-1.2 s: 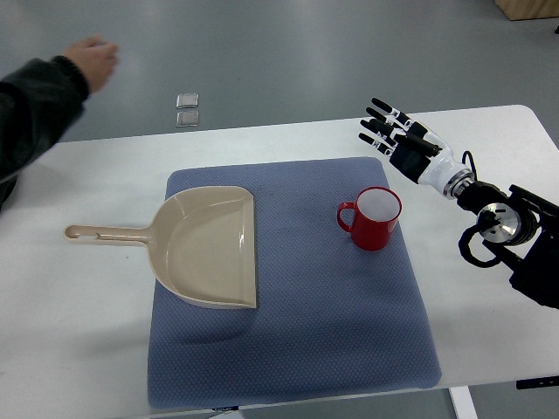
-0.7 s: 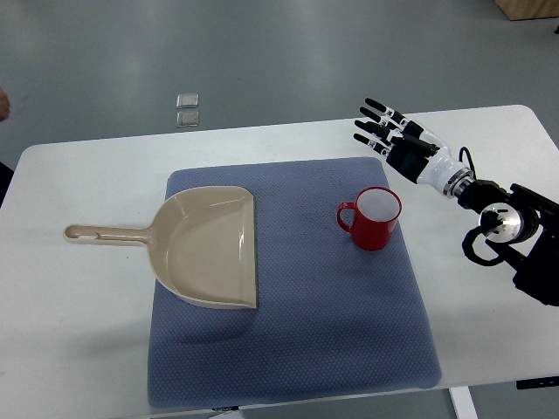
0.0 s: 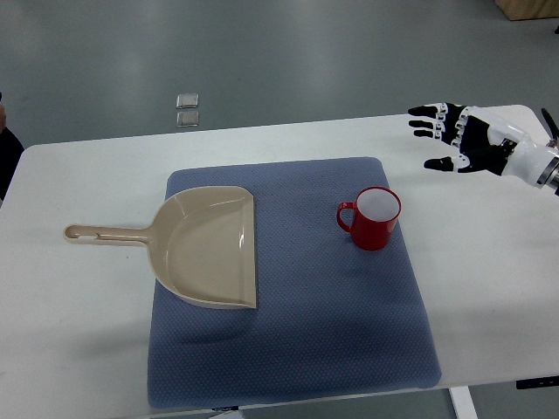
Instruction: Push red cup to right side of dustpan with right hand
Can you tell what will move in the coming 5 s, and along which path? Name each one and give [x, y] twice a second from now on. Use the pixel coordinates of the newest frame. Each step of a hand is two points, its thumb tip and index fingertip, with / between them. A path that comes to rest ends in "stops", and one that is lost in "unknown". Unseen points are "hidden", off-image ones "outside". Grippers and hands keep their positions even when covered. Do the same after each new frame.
red cup: [374, 218] [373, 218] [371, 218] [369, 218] [372, 218] [371, 218] [364, 219] [351, 221] [327, 225] [307, 229] [287, 234]
right robot hand: [425, 164]/[409, 111] [408, 189]/[392, 137] [391, 215]/[375, 164] [374, 235]/[358, 185] [366, 232]/[353, 183] [358, 231]/[348, 183] [346, 234]/[339, 187] [333, 236]/[327, 188] [312, 238]/[305, 190] [294, 242]/[287, 193] [276, 246]/[269, 196]

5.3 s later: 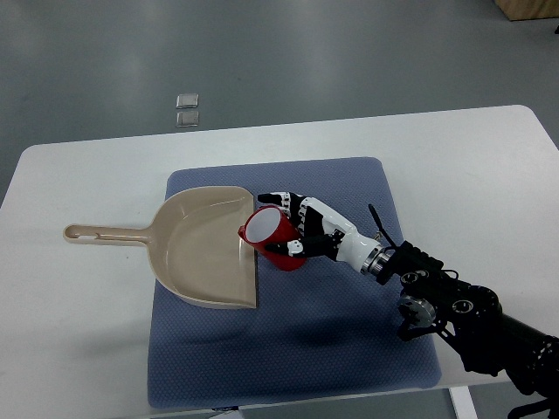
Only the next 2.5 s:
red cup: [274, 237] [282, 242] [283, 244] [283, 246] [287, 249] [287, 248]
right robot hand: [266, 248]/[258, 198] [267, 255]/[261, 206] [267, 258]/[260, 209] [267, 249]/[261, 200] [291, 207]/[288, 161] [335, 140]/[342, 107]

